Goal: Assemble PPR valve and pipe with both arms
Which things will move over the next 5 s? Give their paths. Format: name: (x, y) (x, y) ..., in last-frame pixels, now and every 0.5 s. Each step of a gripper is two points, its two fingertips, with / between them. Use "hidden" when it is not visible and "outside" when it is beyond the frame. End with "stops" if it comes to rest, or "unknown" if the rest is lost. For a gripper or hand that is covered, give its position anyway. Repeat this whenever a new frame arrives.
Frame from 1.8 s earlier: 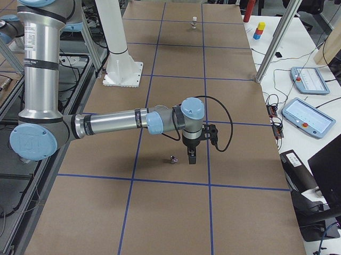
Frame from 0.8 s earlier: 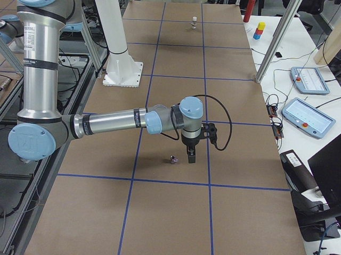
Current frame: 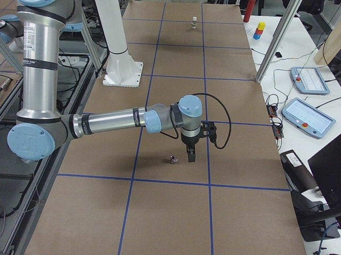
robot's left gripper: outside outside outside outside/(188, 1) (191, 3)/(189, 7) (191, 6)/(189, 10) (192, 7)/(190, 12) (194, 10)/(191, 15) (196, 12)/(194, 17) stops
robot's right gripper: (189, 144)/(191, 160) (189, 143)/(191, 159) (189, 142)/(191, 158) (187, 139)/(190, 154) (184, 138)/(188, 154) (178, 142)/(181, 157) stops

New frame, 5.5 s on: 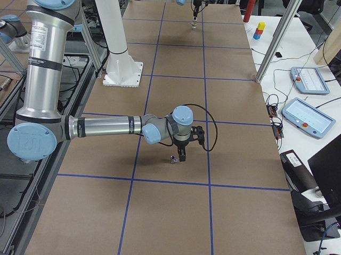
white PPR valve: (194, 23) (193, 33) (192, 43) (192, 54) (193, 64) (194, 68) (193, 70) (192, 71) stops
robot's left gripper: (196, 15)/(195, 17) (197, 15)/(196, 17) (199, 24)/(198, 26) (194, 46)/(194, 49) (195, 57)/(195, 60) (196, 61)/(196, 64) (195, 62)/(195, 66) stops
robot's right gripper: (179, 144)/(181, 159) (179, 143)/(182, 159) (180, 143)/(182, 158) (182, 140)/(185, 155) stops

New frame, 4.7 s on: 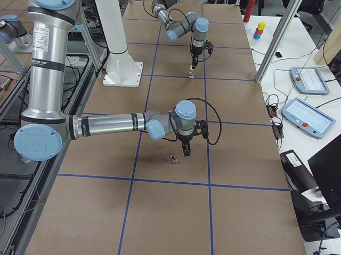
robot's left gripper: (194, 64)/(194, 67) (194, 64)/(194, 68) (193, 63)/(193, 69) (194, 56)/(193, 63) (191, 42)/(190, 49) stops
robot's right gripper: (183, 139)/(186, 154) (183, 139)/(186, 154) (184, 139)/(186, 153) (184, 140)/(185, 155) (182, 146)/(182, 161) (180, 147)/(179, 161) (177, 152)/(176, 167) (174, 152)/(173, 166) (173, 152)/(172, 164) stops

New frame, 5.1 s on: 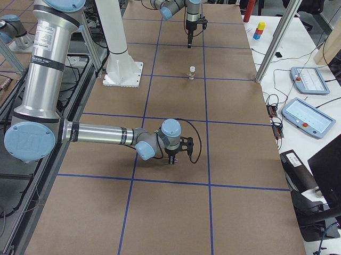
small metal pipe fitting: (174, 159) (183, 143) (192, 128) (197, 98) (198, 73) (195, 64) (194, 62) (194, 64) stops
robot's left gripper: (190, 40)/(189, 46) (190, 40)/(189, 47) (190, 37)/(189, 43) (193, 28)/(191, 34) (196, 20)/(193, 27) stops
robot's right gripper: (173, 155)/(172, 162) (174, 153)/(173, 158) (185, 133)/(184, 137) (200, 91)/(199, 95) (197, 63)/(196, 66) (195, 57)/(194, 60) (193, 59)/(192, 61) (193, 61)/(192, 63) stops

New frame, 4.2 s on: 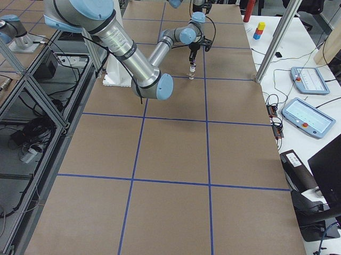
robot's left gripper: (198, 20)/(194, 26) (198, 20)/(194, 26) (198, 20)/(195, 26) (198, 20)/(195, 27) (198, 20)/(195, 27) (198, 20)/(195, 27) (198, 20)/(195, 27) (198, 20)/(195, 27) (198, 20)/(195, 27) (198, 20)/(195, 26) (196, 13)/(193, 18)
robot's right gripper: (192, 62)/(191, 65) (192, 63)/(191, 65) (192, 63)/(192, 65) (193, 63)/(192, 66) (193, 64)/(192, 66) (193, 63)/(192, 66) (193, 65)/(192, 67) (193, 65)/(191, 68) (194, 61)/(191, 68) (193, 65)/(190, 74) (195, 88)/(194, 98)

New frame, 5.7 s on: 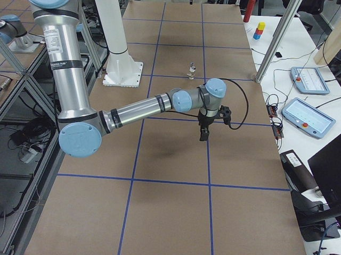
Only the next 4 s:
robot's left gripper: outside/(191, 2) outside outside outside outside outside outside outside outside
robot's right gripper: (200, 126)/(201, 140) (197, 142)/(198, 158) (194, 147)/(195, 164) (194, 147)/(195, 164) (194, 147)/(194, 164) (193, 147)/(194, 164) (189, 144)/(189, 161) stops

